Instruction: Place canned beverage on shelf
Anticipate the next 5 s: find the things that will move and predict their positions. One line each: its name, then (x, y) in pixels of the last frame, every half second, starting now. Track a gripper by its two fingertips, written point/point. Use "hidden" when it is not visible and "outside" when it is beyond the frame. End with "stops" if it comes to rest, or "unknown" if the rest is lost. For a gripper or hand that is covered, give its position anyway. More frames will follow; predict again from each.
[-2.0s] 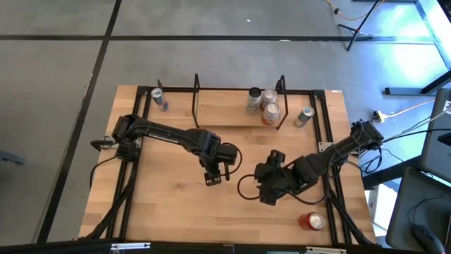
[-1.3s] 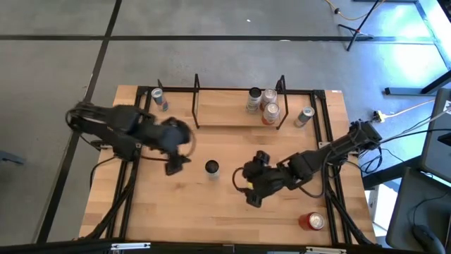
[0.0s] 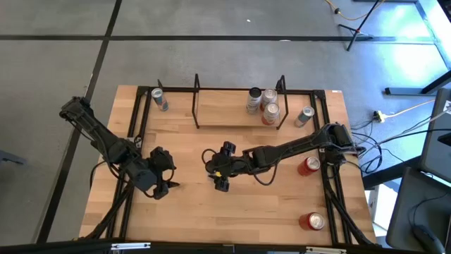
silver can with black lid: (212, 170) hidden hidden hidden hidden (254, 109) stops
robot's right gripper: (209, 176)/(213, 159) (211, 172)/(213, 162) (228, 154)/(231, 143) (248, 117)/(253, 108) (250, 109)/(256, 101) (250, 108)/(256, 101) (248, 106)/(258, 92) (277, 110)/(290, 96) (299, 112)/(314, 103) (304, 114)/(317, 108) (299, 119)/(311, 113)

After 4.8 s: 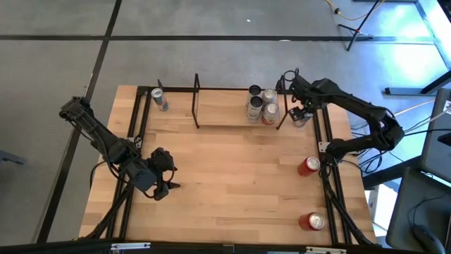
slim blue and silver can: (304, 116) (304, 116) (298, 126) (282, 138) (259, 143) (241, 149) (239, 153) stops
robot's left gripper: (178, 171)/(180, 185) (179, 172)/(181, 186) (179, 172)/(181, 186) (179, 171)/(181, 186) (179, 172)/(181, 186) (179, 172)/(181, 186) (180, 170)/(183, 184) (181, 170)/(183, 184) (181, 170)/(183, 184) (191, 168)/(194, 182) (227, 152)/(231, 163)
robot's right gripper: (300, 114)/(312, 108) (301, 118)/(309, 114) (299, 126)/(307, 121) (285, 138)/(291, 133) (259, 152)/(263, 145) (242, 150)/(247, 142) (244, 154)/(249, 147) (242, 156)/(247, 147) (238, 158)/(245, 146) (252, 155)/(256, 141) (276, 165)/(278, 151)

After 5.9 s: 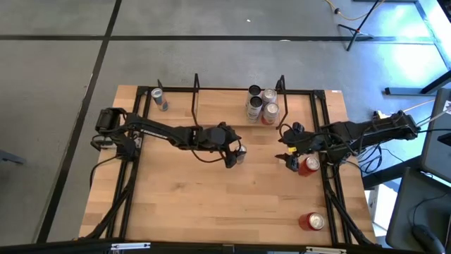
slim blue and silver can: (240, 155) (239, 155) (239, 154) (237, 150) (236, 121) (232, 99) (236, 103) stops
robot's left gripper: (241, 140)/(245, 153) (241, 141)/(245, 154) (241, 145)/(246, 158) (239, 143)/(243, 150) (238, 113)/(242, 121) (233, 92)/(236, 100) (237, 94)/(239, 101) (238, 96)/(240, 104) (238, 95)/(241, 106) (231, 80)/(235, 93) (167, 85)/(181, 90)
robot's right gripper: (275, 156)/(279, 143) (273, 158)/(276, 144) (273, 159)/(275, 145) (271, 157)/(274, 143) (271, 155)/(275, 141) (272, 148)/(277, 135) (273, 138)/(278, 126) stops

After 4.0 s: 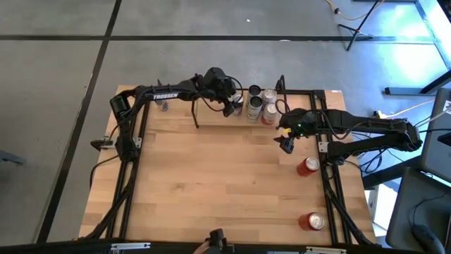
slim blue and silver can: (160, 99) (160, 99) (160, 99) (160, 99) (160, 100) (161, 102) (161, 105) (173, 128) (208, 143) (245, 144) (245, 140)
robot's left gripper: (238, 95)/(241, 106) (231, 80)/(235, 93) (167, 85)/(181, 90) (151, 92)/(165, 91) (151, 93)/(165, 92) (153, 96)/(166, 96) (157, 99)/(165, 101) (166, 120)/(174, 122) (199, 134)/(204, 138) (234, 133)/(239, 140) (242, 130)/(248, 137)
robot's right gripper: (274, 139)/(279, 127) (274, 140)/(279, 128) (273, 140)/(278, 128) (272, 139)/(277, 128) (272, 139)/(277, 127) (272, 139)/(277, 127) (272, 139)/(277, 127) (269, 139)/(274, 127) (268, 139)/(271, 129) (259, 130)/(260, 128) (253, 142)/(253, 142)

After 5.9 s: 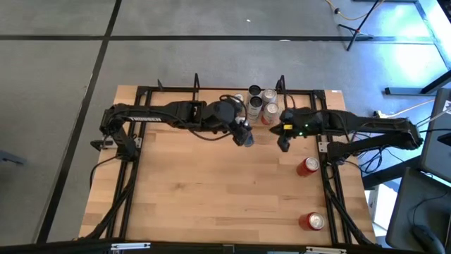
slim blue and silver can: (245, 133) (243, 124) (242, 116) (241, 112) (241, 112) (240, 111) stops
robot's left gripper: (242, 117)/(249, 124) (236, 102)/(245, 107) (235, 103)/(244, 107) (235, 102)/(244, 107) (235, 102)/(243, 107) (233, 101)/(245, 108) (230, 94)/(241, 105) (230, 116)/(237, 132) (231, 126)/(237, 143) (231, 128)/(237, 145) (231, 130)/(237, 147)
robot's right gripper: (270, 131)/(270, 130) (277, 128)/(277, 128) (277, 128)/(278, 127) (277, 129)/(277, 129) (277, 129)/(277, 129) (277, 130)/(277, 129) (274, 131)/(274, 130) (297, 152)/(298, 152) (305, 163)/(313, 154) (307, 169)/(316, 156) (304, 175)/(313, 163)

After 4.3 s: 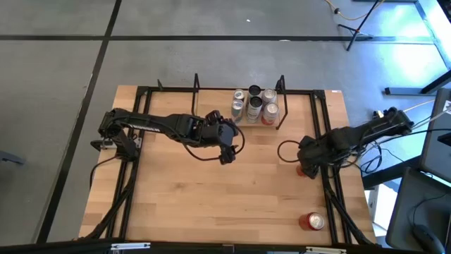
red soda can: (309, 167) hidden (292, 165) (273, 163) (252, 160) hidden (237, 166) stops
robot's left gripper: (231, 128)/(237, 145) (231, 130)/(237, 147) (228, 130)/(234, 147) (216, 135)/(218, 153) (197, 140)/(199, 156) (199, 140)/(201, 156) (198, 142)/(200, 158) (198, 141)/(200, 158) (198, 142)/(200, 158) (206, 143)/(207, 160) (226, 146)/(228, 162)
robot's right gripper: (306, 168)/(317, 153) (307, 173)/(316, 160) (304, 174)/(310, 163) (278, 170)/(281, 157) (252, 163)/(254, 150) (246, 168)/(248, 155) (242, 170)/(244, 157) (241, 170)/(243, 157) (240, 173)/(244, 155) (255, 171)/(257, 153) (283, 173)/(287, 156)

